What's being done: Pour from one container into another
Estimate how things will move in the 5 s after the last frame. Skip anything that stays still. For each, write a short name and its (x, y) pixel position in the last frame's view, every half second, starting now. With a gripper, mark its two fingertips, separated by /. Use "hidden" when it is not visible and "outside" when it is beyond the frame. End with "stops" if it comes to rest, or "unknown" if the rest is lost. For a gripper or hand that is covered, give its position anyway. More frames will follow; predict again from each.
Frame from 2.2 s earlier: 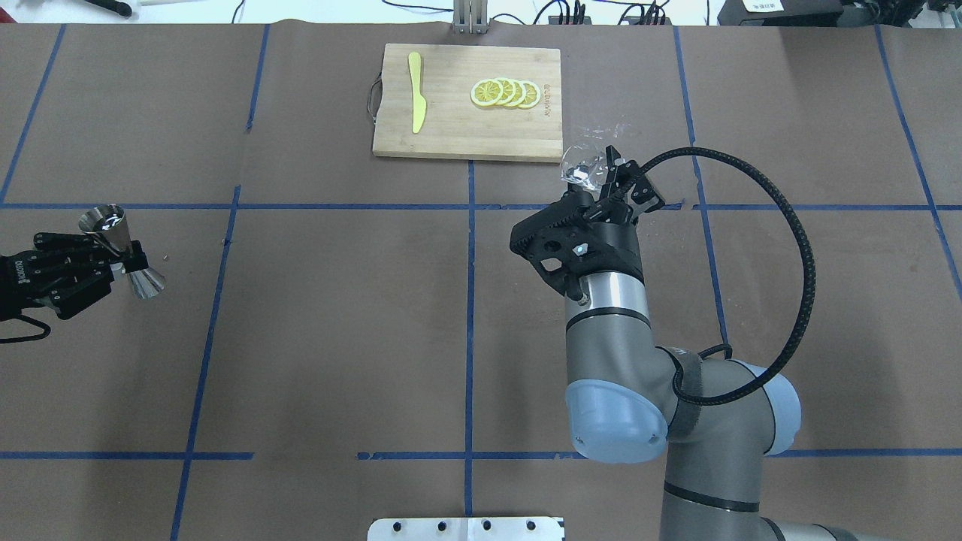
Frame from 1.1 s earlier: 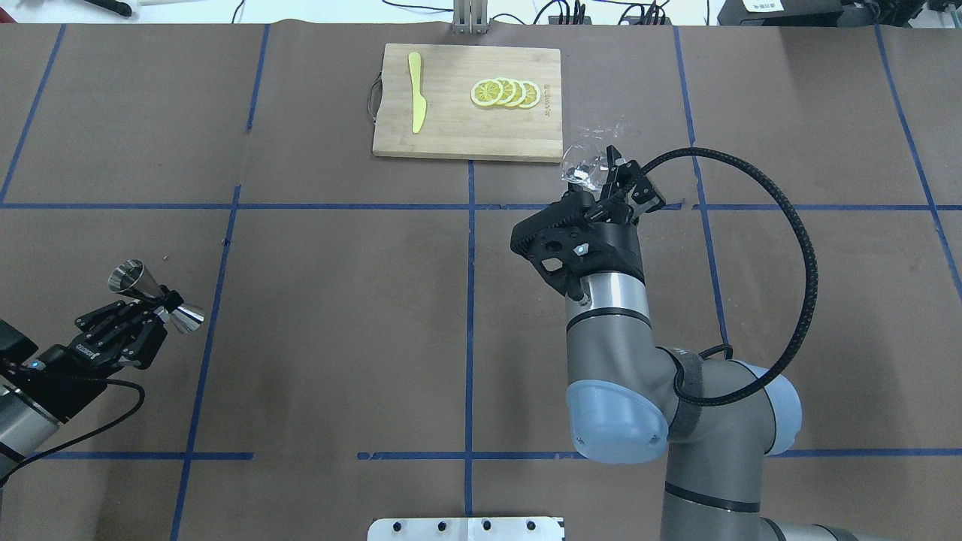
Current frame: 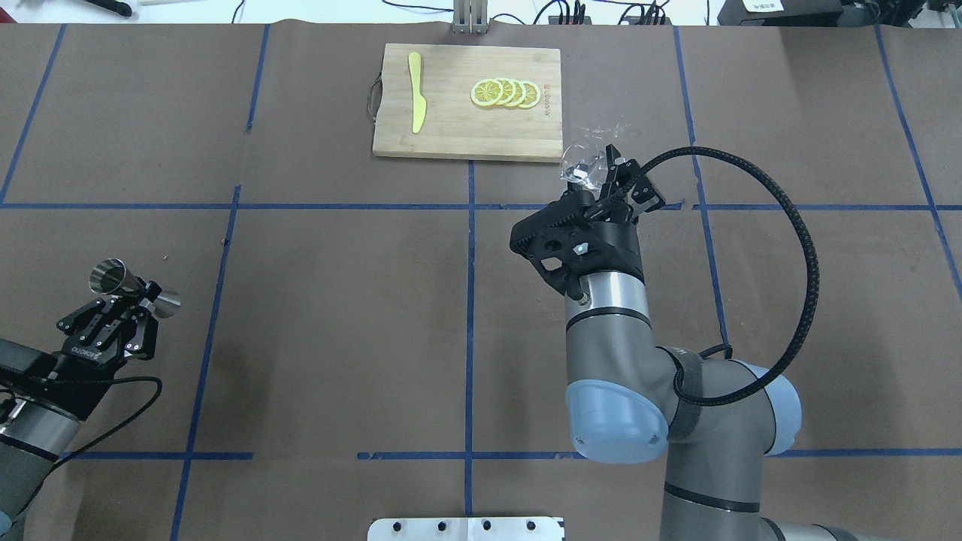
steel jigger: (135, 289) (143, 291) (153, 296) (163, 302) (167, 304) stops
robot's left gripper: (143, 281)/(155, 285) (150, 284)/(163, 288) (159, 289)/(171, 293) (170, 296)/(182, 300) (175, 299)/(186, 303) (180, 301)/(192, 304) (179, 301)/(190, 304) (175, 302)/(187, 306) (176, 302)/(187, 306) (163, 301)/(195, 311) (149, 302)/(200, 319)

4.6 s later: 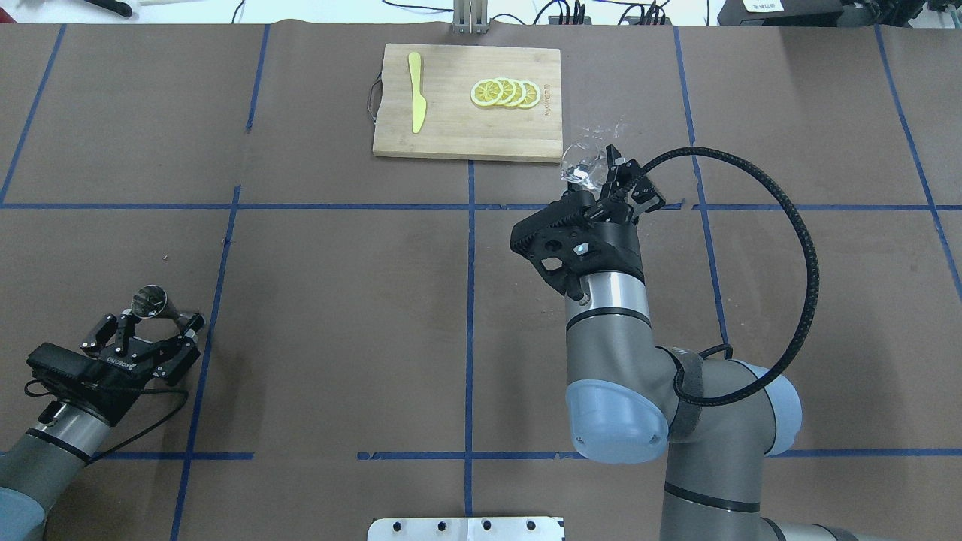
robot's left gripper: (156, 301)/(198, 315) (149, 301)/(200, 318) (147, 293)/(198, 311) (131, 288)/(183, 306) (128, 282)/(180, 302) (120, 250)/(171, 279) (82, 207)/(129, 245) (15, 158)/(68, 199) outside/(43, 176) outside/(10, 195) outside

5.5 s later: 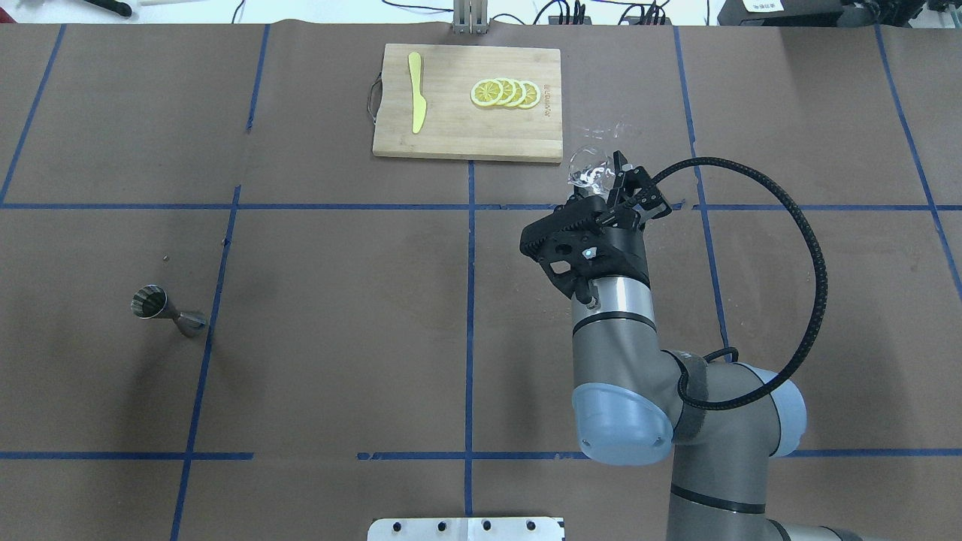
small clear glass cup: (592, 174) (595, 176) (619, 193) (646, 213) (677, 232) (709, 250) (737, 267) (738, 277) (739, 288) (741, 296) (746, 300)
robot's right gripper: (582, 169)/(617, 151) (584, 170)/(619, 152) (598, 178)/(634, 163) (626, 204)/(663, 194) (653, 223)/(688, 218) (693, 242)/(726, 242) (716, 254)/(748, 256) (715, 268)/(747, 269) (714, 279)/(744, 281) (717, 285)/(747, 287) (723, 288)/(753, 290)

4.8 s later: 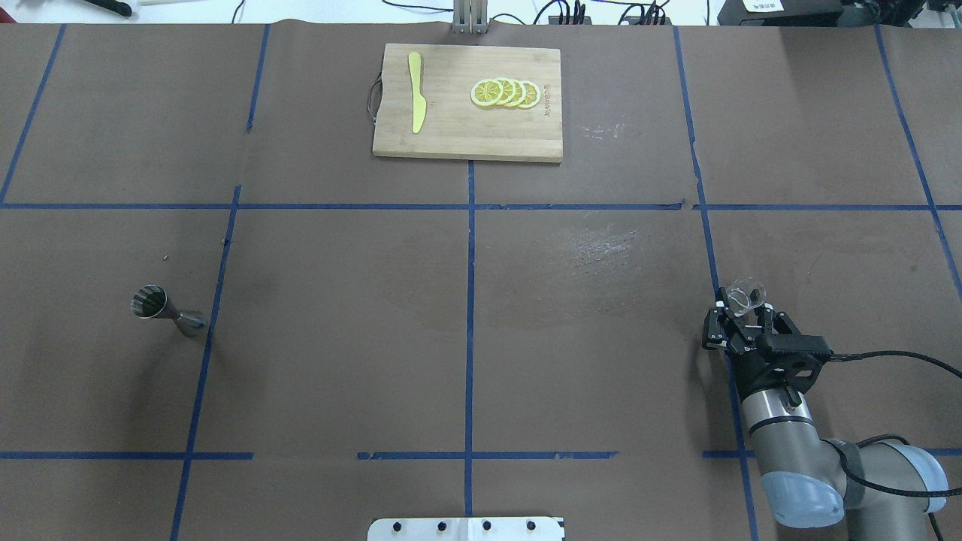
robot's right gripper: (720, 287)/(750, 289) (723, 288)/(753, 290) (722, 288)/(754, 290) (709, 293)/(765, 296) (705, 292)/(761, 295) (709, 289)/(765, 293) (716, 288)/(773, 291) (719, 277)/(780, 278) (728, 242)/(793, 240) (783, 202)/(848, 193) (928, 170)/outside

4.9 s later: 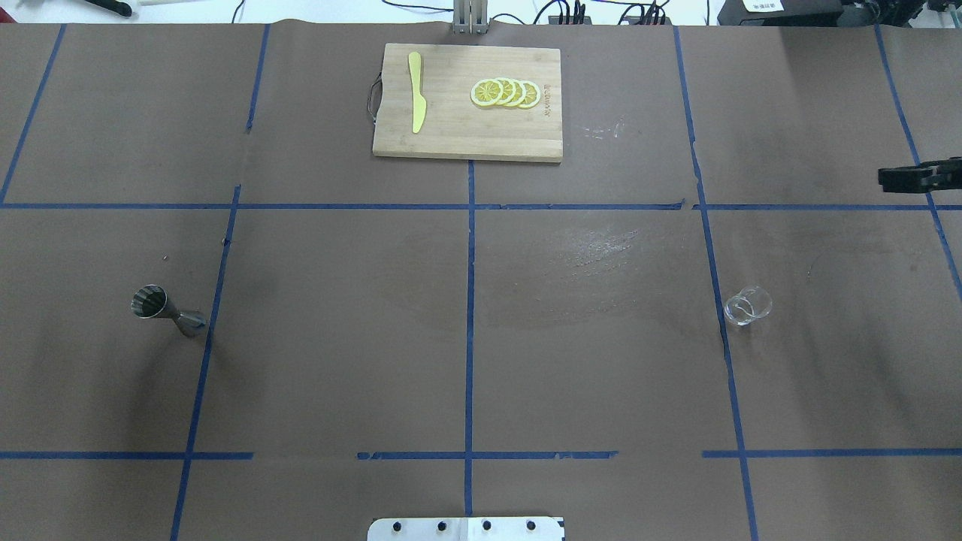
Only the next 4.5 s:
robot's right gripper: (893, 173)/(960, 162) outside outside outside outside stops

